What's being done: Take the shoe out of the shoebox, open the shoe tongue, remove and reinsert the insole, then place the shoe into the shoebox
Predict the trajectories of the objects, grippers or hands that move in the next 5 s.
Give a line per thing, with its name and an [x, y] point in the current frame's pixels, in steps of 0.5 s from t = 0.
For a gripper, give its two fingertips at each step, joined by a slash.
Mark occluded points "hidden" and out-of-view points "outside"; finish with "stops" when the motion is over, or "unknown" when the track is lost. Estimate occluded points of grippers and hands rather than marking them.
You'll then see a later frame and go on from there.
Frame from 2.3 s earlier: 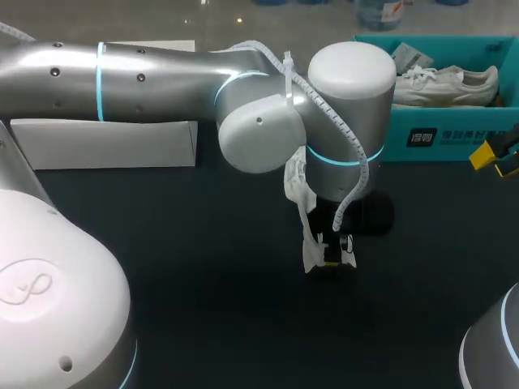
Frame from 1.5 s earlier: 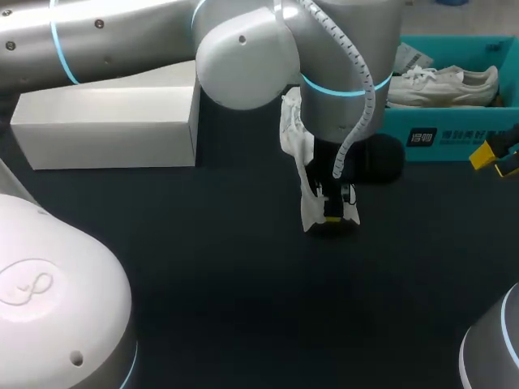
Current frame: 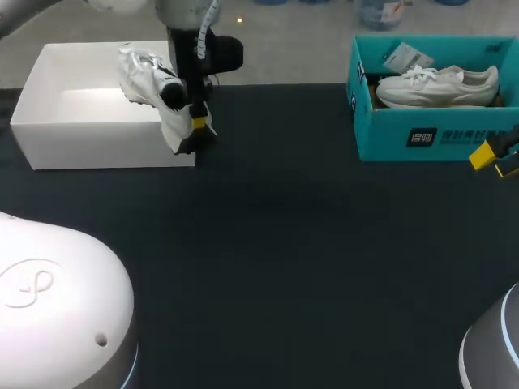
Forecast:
white sneaker with black logo: [165, 99] [120, 96] [118, 96] [117, 97] [116, 90] [122, 84] [127, 86] [126, 85] [127, 84] [127, 83] [109, 81]
robot's left gripper: [192, 122]/[194, 125] [150, 112]/[152, 115] [148, 112]/[150, 115] [148, 112]/[150, 114] [138, 108]/[139, 111] [119, 107]/[118, 110] [93, 106]/[90, 109] [72, 103]/[68, 105] [72, 104]/[67, 106] [65, 95]/[60, 96] [35, 74]/[30, 74]

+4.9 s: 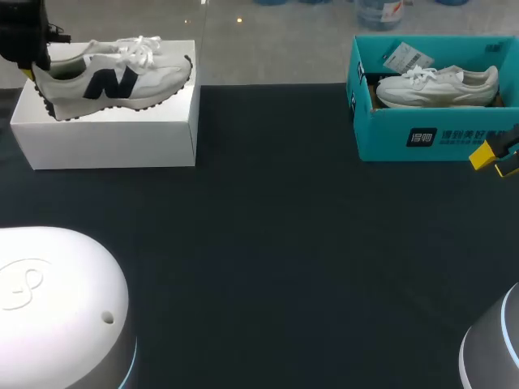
white sneaker with black logo: [112, 80] [96, 86] [98, 76] [103, 72] [104, 76] [107, 82] [111, 100] [115, 116] [115, 127] stops
robot's left gripper: [40, 78]/[35, 78] [24, 75]/[19, 73] [27, 61]/[22, 60] [36, 59]/[31, 57] [38, 60]/[34, 58] [41, 68]/[36, 67] [50, 87]/[45, 86] [57, 107]/[53, 106] [58, 116]/[54, 114] [68, 118]/[44, 110] [71, 101]/[34, 93]

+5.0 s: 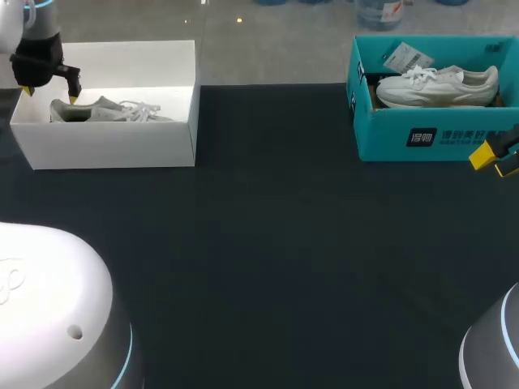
robot's left gripper: [71, 101]/[34, 93] [65, 75]/[24, 73] [66, 70]/[23, 67] stops
robot's right gripper: [473, 166]/[497, 172] [473, 166]/[497, 172] [473, 166]/[497, 172] [475, 165]/[499, 171] [512, 136]/outside [507, 113]/outside [489, 114]/outside [489, 112]/outside [499, 96]/outside [501, 76]/outside [491, 76]/outside

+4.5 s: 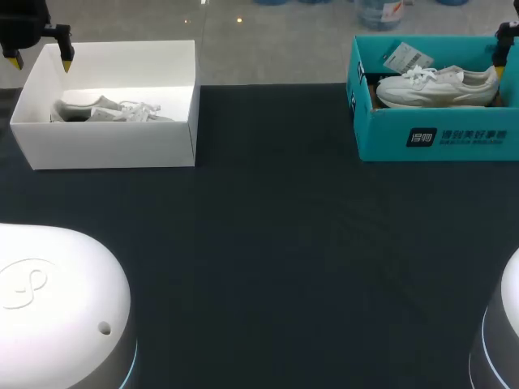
robot's right gripper: [501, 76]/outside [491, 76]/outside [491, 75]/outside [492, 73]/outside [485, 66]/outside [480, 66]/[517, 66] [479, 69]/[515, 69] [474, 75]/[509, 76] [472, 79]/[507, 79] [478, 80]/[505, 80] [490, 82]/[494, 83]

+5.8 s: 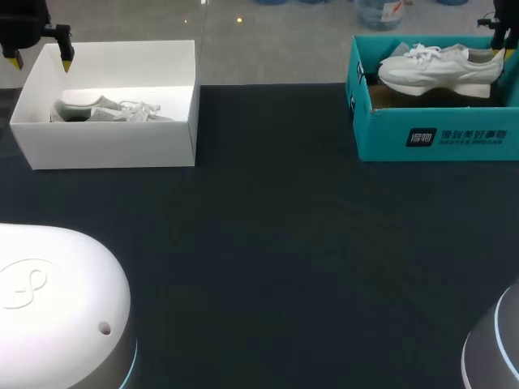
plain white sneaker: [442, 71] [461, 38] [473, 16] [475, 13] [473, 13] [457, 29] [423, 59] [388, 87] [392, 88] [389, 90] [362, 108]
robot's right gripper: [499, 57]/[503, 57] outside outside outside outside outside [485, 39]/[489, 38] [460, 64]/[464, 63] [462, 65]/[467, 65] [462, 65]/[467, 65] [435, 79]/[439, 78]

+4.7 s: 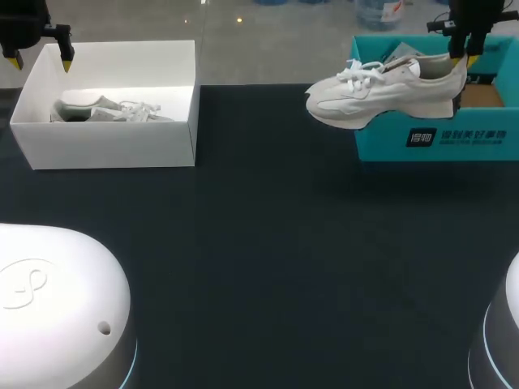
plain white sneaker: [388, 90] [345, 120] [302, 166] [293, 176] [285, 186] [279, 199] [276, 217] [276, 243] [277, 269] [275, 272] [275, 273]
robot's right gripper: [456, 67]/[461, 66] [418, 94]/[423, 94] [380, 141]/[385, 141] [362, 166]/[366, 166] [362, 166]/[367, 165] [360, 171]/[364, 170] [352, 200]/[357, 200] [348, 226]/[352, 225] [345, 244]/[349, 243] [341, 249]/[347, 248] [316, 235]/[353, 226]

